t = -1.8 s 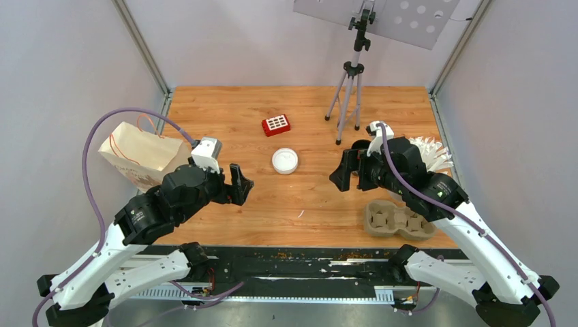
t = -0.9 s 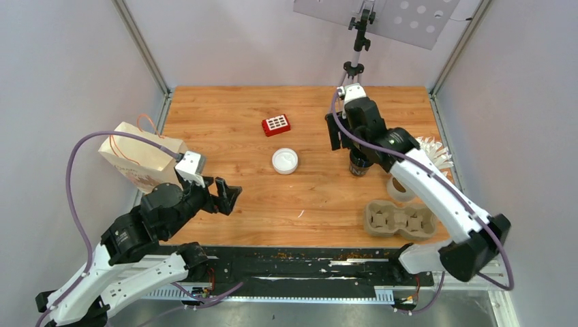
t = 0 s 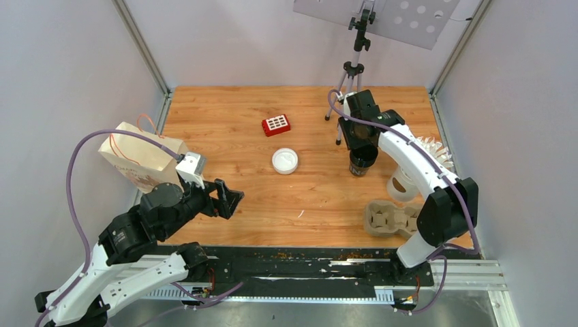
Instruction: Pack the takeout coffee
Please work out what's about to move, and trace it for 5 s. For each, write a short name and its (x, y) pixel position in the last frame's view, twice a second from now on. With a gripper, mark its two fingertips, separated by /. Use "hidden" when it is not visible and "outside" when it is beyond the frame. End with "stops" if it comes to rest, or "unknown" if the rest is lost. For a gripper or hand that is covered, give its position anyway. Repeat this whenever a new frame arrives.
dark translucent coffee cup: (363, 159) (363, 159) (363, 159) (363, 158) (365, 158) (367, 158) (370, 155) (354, 148) (321, 173) (298, 192) (286, 201)
robot's left gripper: (219, 184)/(243, 192) (219, 185)/(243, 192) (218, 185)/(242, 192) (218, 185)/(242, 192) (219, 185)/(243, 192) (219, 185)/(243, 192) (219, 185)/(243, 192) (215, 183)/(241, 187) (202, 155)/(229, 152) (196, 161)/(221, 158) (196, 168)/(222, 165)
robot's right gripper: (349, 145)/(355, 143) (350, 149)/(354, 148) (351, 150)/(354, 149) (352, 150)/(353, 150) (356, 152)/(357, 152) (359, 152)/(360, 152) (363, 145)/(364, 145) (357, 138)/(358, 137) (319, 170)/(320, 169) (293, 198)/(293, 197) (285, 213)/(285, 210)

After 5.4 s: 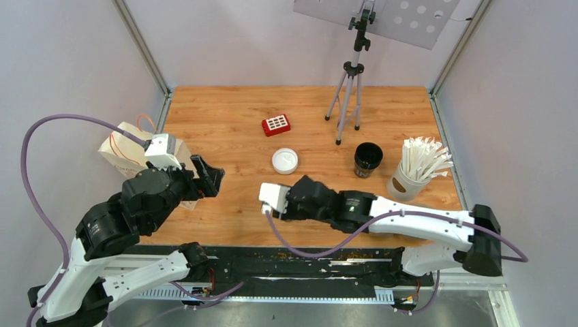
robot's left gripper: (196, 171)/(223, 169) (216, 185)/(242, 191) (224, 192)/(248, 200) stops
robot's right gripper: (282, 205)/(284, 195) (296, 146)/(303, 143) (297, 153)/(302, 151) (295, 157)/(300, 156) (295, 157)/(299, 155) (298, 157)/(299, 156) stops

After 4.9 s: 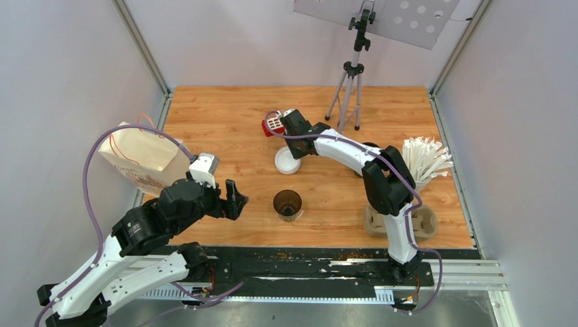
white plastic cup lid: (287, 159) (286, 153) (285, 151) (287, 157) (288, 161) (289, 163) (288, 163) (285, 164) (275, 158) (286, 155) (291, 159)
robot's left gripper: (223, 191)/(247, 197) (221, 190)/(247, 195) (226, 184)/(252, 185) (238, 169)/(263, 169) (244, 163)/(269, 166) (253, 160)/(275, 162) (265, 161)/(275, 162) (272, 163)/(272, 163) (262, 157)/(262, 157) (276, 153)/(276, 153) (283, 162)/(283, 162)
robot's right gripper: (298, 154)/(299, 153) (298, 148)/(299, 147) (298, 141)/(299, 141) (300, 153)/(301, 153) (300, 155)/(302, 154) (300, 157)/(301, 156) (300, 156)/(301, 156) (298, 157)/(299, 156) (293, 161)/(308, 145) (299, 176)/(309, 142) (293, 174)/(303, 135)

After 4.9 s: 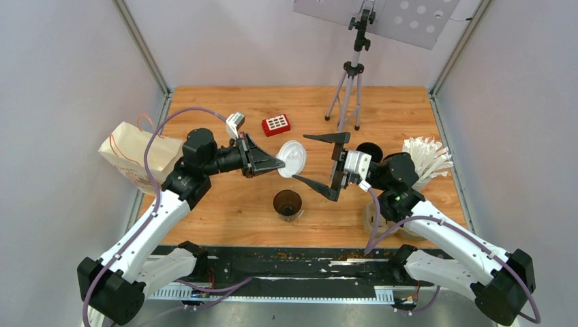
white plastic cup lid: (291, 159) (291, 156) (290, 155) (290, 154) (290, 155) (290, 157) (303, 155) (309, 175) (303, 192) (292, 200) (288, 200)
robot's left gripper: (283, 163)/(283, 163) (284, 160)/(284, 160) (284, 157)/(284, 157) (284, 159)/(284, 159) (284, 160)/(284, 160) (280, 163)/(281, 156) (247, 156)/(263, 152) (231, 171)/(251, 171) (228, 183)/(247, 183) (208, 179)/(228, 178) (199, 177)/(219, 175)
robot's right gripper: (293, 174)/(303, 135) (295, 175)/(306, 137) (292, 177)/(301, 140) (288, 174)/(296, 138) (288, 172)/(295, 139) (288, 172)/(294, 142) (298, 161)/(310, 139) (302, 177)/(319, 167) (289, 198)/(306, 187) (283, 201)/(300, 191) (280, 203)/(298, 192)

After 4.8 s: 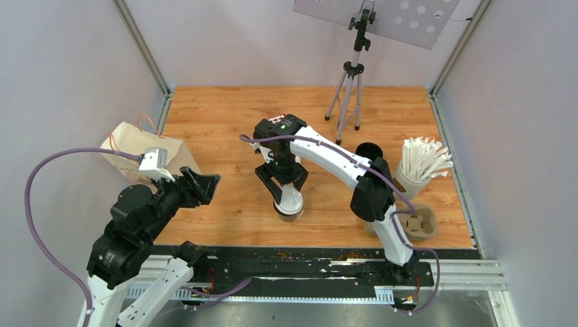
robot's left gripper: (198, 175)/(218, 174) (200, 177)/(220, 176) (201, 178)/(221, 177) (216, 177)/(235, 177) (246, 188)/(262, 189) (260, 192)/(274, 191) (266, 194)/(279, 194) (267, 195)/(281, 196) (270, 195)/(281, 196) (270, 196)/(280, 197) (266, 198)/(277, 199)
robot's right gripper: (280, 202)/(297, 191) (278, 202)/(296, 190) (276, 200)/(296, 187) (295, 193)/(314, 184) (299, 196)/(312, 192) (294, 193)/(304, 191) (293, 197)/(302, 196) (293, 200)/(300, 199) (292, 199)/(298, 199) (293, 202)/(301, 202) (288, 193)/(301, 190)

